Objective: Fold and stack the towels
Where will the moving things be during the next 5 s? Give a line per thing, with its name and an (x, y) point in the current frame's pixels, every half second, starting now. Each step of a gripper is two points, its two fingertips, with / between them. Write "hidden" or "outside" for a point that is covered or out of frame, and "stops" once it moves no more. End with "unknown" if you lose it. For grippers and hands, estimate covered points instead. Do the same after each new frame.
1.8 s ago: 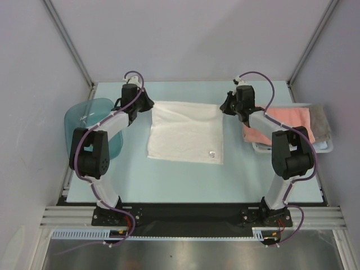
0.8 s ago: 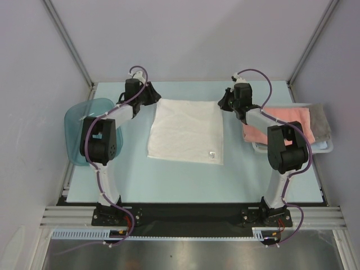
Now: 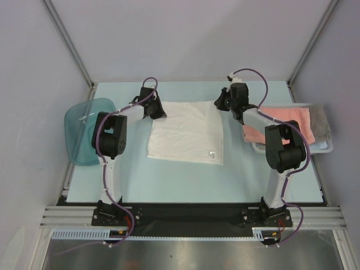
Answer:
white towel: (186, 132) (185, 133) (182, 137) (182, 140) (183, 142) (183, 144) stops
robot's left gripper: (166, 116)/(166, 116) (160, 115)/(161, 115) (152, 110)/(152, 110) (155, 121)/(155, 121) (160, 123)/(160, 123) (160, 122)/(160, 122) (160, 121)/(160, 121) (160, 121)/(160, 121) (157, 119)/(159, 117) (153, 116)/(155, 114) (150, 115)/(152, 113)
robot's right gripper: (216, 103)/(216, 103) (213, 112)/(213, 112) (210, 125)/(210, 125) (207, 135)/(207, 135) (207, 144)/(207, 144) (206, 155)/(206, 155) (210, 163)/(210, 163) (210, 168)/(215, 166) (193, 124)/(198, 124) (184, 118)/(189, 119) (182, 117)/(185, 118)

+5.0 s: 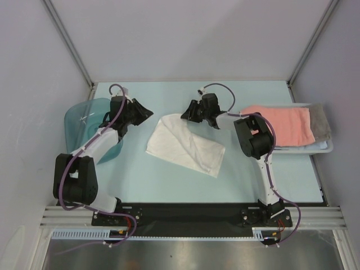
robot's left gripper: (150, 115)/(152, 113) (147, 115)/(150, 113) (144, 115)/(147, 113) (142, 125)/(147, 122) (143, 138)/(150, 135) (143, 136)/(151, 133) (144, 137)/(151, 135) (146, 136)/(149, 135) (148, 129)/(148, 129) (149, 123)/(149, 123) (150, 142)/(150, 142)
robot's right gripper: (182, 117)/(186, 118) (182, 114)/(182, 114) (161, 124)/(161, 124) (164, 144)/(170, 143) (197, 153)/(204, 152) (205, 166)/(212, 166) (202, 170)/(209, 170) (202, 172)/(208, 172) (208, 167)/(208, 167) (219, 153)/(219, 153) (218, 174)/(218, 174)

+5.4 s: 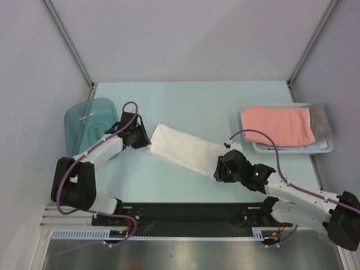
white towel: (187, 151) (186, 151) (186, 151) (186, 151) (192, 149) (209, 145) (236, 130) (246, 115) (255, 106) (265, 108) (271, 123)
robot's left gripper: (146, 144)/(150, 143) (155, 131)/(156, 131) (151, 149)/(151, 149) (151, 148)/(151, 148) (152, 134)/(156, 134) (150, 128)/(155, 128) (152, 131)/(157, 131) (154, 132)/(158, 132) (155, 134)/(159, 134) (156, 135)/(160, 135) (157, 137)/(161, 137)
robot's right gripper: (215, 175)/(222, 175) (219, 162)/(228, 163) (218, 162)/(229, 165) (214, 156)/(219, 157) (222, 151)/(222, 151) (237, 132)/(237, 132) (253, 105)/(253, 105) (263, 85)/(263, 85) (279, 74)/(279, 74) (299, 79)/(299, 79) (310, 118)/(316, 120)

